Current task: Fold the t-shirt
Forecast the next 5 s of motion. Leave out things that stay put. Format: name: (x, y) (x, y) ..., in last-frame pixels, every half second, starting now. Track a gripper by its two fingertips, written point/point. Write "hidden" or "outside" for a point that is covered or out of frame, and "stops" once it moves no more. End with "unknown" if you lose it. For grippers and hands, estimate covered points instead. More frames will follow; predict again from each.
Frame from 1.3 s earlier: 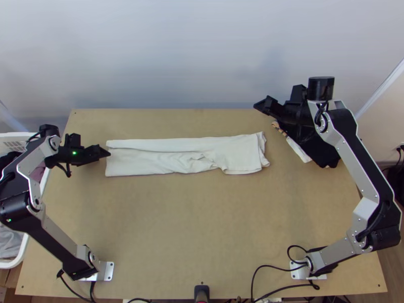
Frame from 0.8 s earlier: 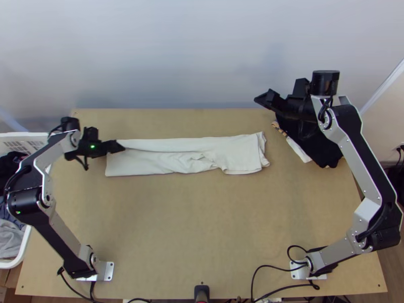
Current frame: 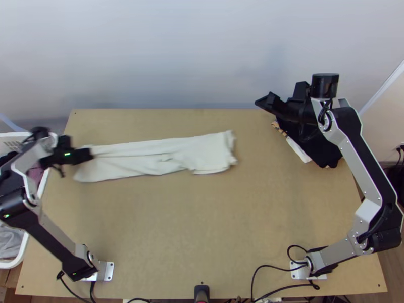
white t-shirt: (162, 157) (155, 155) (164, 151) (174, 150) (180, 151) (182, 152) (183, 153) (183, 153) (182, 153) (184, 151) (224, 126)
robot's left gripper: (93, 156)/(93, 156) (93, 146)/(93, 146) (134, 125)/(134, 125) (165, 129)/(165, 129) (189, 135)/(189, 135) (221, 132)/(221, 132) (180, 106)/(180, 106) (110, 83)/(110, 83) (71, 90)/(71, 90) (60, 91)/(60, 91) (55, 94)/(55, 94)
robot's right gripper: (263, 104)/(263, 104) (263, 106)/(263, 106) (263, 106)/(263, 106) (264, 110)/(264, 110) (263, 118)/(263, 118) (252, 139)/(252, 139) (227, 144)/(227, 144) (219, 142)/(219, 142) (208, 144)/(208, 144) (195, 149)/(195, 149) (238, 97)/(238, 97)

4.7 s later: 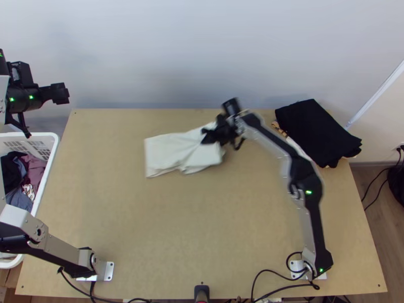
white t-shirt: (185, 150) (250, 110) (304, 78) (313, 85) (317, 99) (323, 110) (320, 124) (321, 128) (320, 130) (321, 132) (323, 133)
robot's left gripper: (57, 93)/(57, 93) (56, 95)/(56, 95) (54, 95)/(54, 95) (54, 95)/(54, 95) (56, 98)/(56, 98) (59, 95)/(59, 95) (64, 100)/(64, 100) (65, 99)/(65, 99) (54, 98)/(54, 98) (36, 83)/(36, 83) outside
robot's right gripper: (203, 140)/(203, 140) (269, 76)/(269, 76) (315, 57)/(315, 57) (319, 69)/(319, 69) (331, 85)/(331, 85) (339, 99)/(339, 99) (347, 134)/(347, 134) (370, 110)/(370, 110) (337, 135)/(337, 135) (386, 83)/(386, 83) outside

